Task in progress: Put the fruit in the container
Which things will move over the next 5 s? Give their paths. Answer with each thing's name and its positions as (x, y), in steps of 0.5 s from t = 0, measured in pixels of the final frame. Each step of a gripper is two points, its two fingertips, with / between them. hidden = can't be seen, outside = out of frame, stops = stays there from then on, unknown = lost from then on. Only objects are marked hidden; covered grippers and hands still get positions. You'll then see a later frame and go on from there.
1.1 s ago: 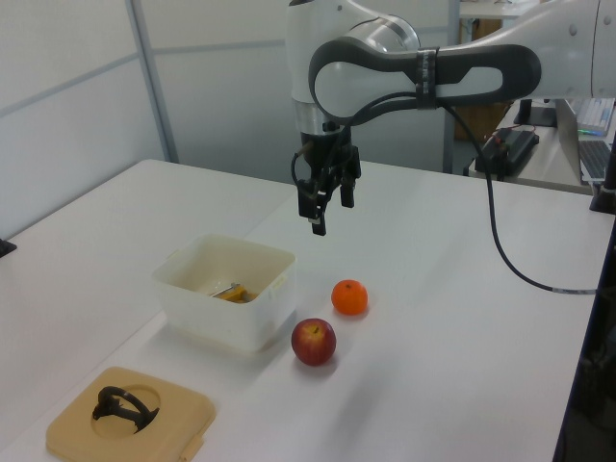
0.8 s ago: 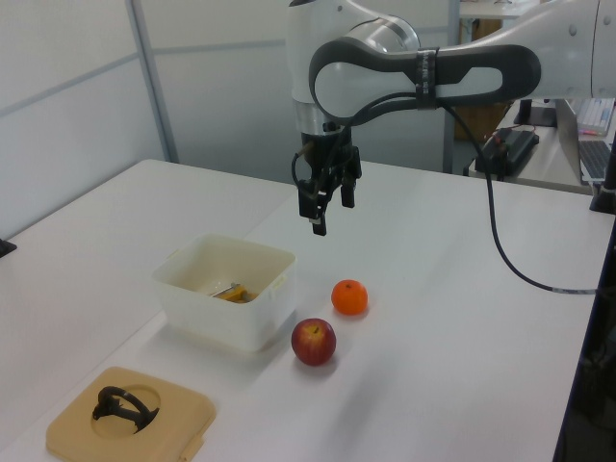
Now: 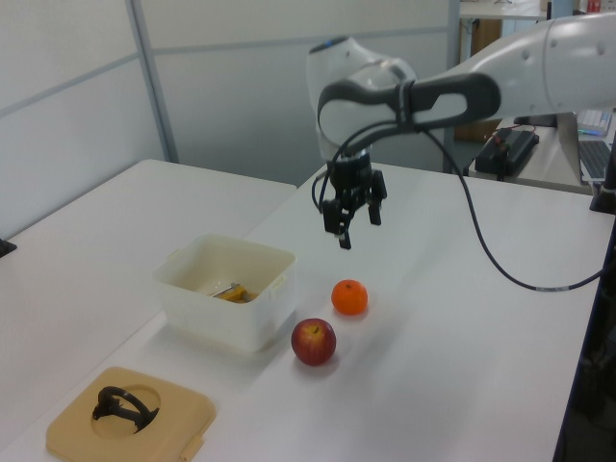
orange: (349, 297) (349, 297) (350, 297) (337, 265) (304, 223) (239, 232) (204, 306) stops
red apple: (314, 342) (314, 342) (314, 342) (314, 342) (314, 342) (314, 342) (314, 342) (314, 342) (314, 342) (314, 340) (311, 320)
gripper: (375, 226)/(347, 248) (368, 271)/(344, 296) (365, 281)/(342, 305) (357, 263)/(337, 282) (321, 216)/(299, 233) (253, 206)/(228, 223) (267, 214)/(236, 232) (311, 235)/(293, 263) (316, 294)/(309, 326) (321, 317)/(316, 351) (319, 314)/(314, 343)

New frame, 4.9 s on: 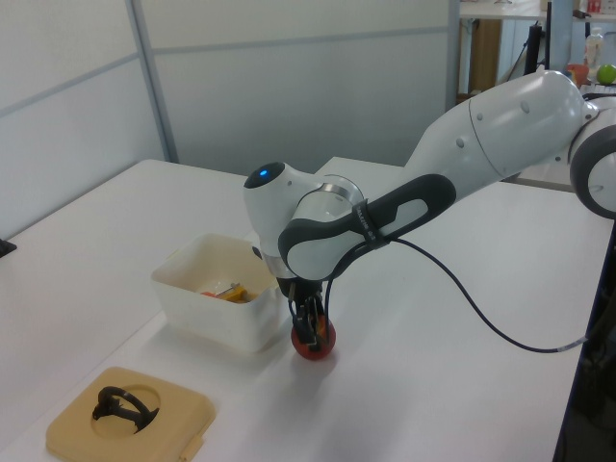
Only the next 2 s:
red apple: (314, 337) (300, 258) (250, 218) (243, 266) (241, 287)
gripper: (320, 319)/(316, 348) (311, 241)/(302, 269) (269, 208)/(245, 230) (268, 213)/(238, 235) (329, 207)/(299, 234)

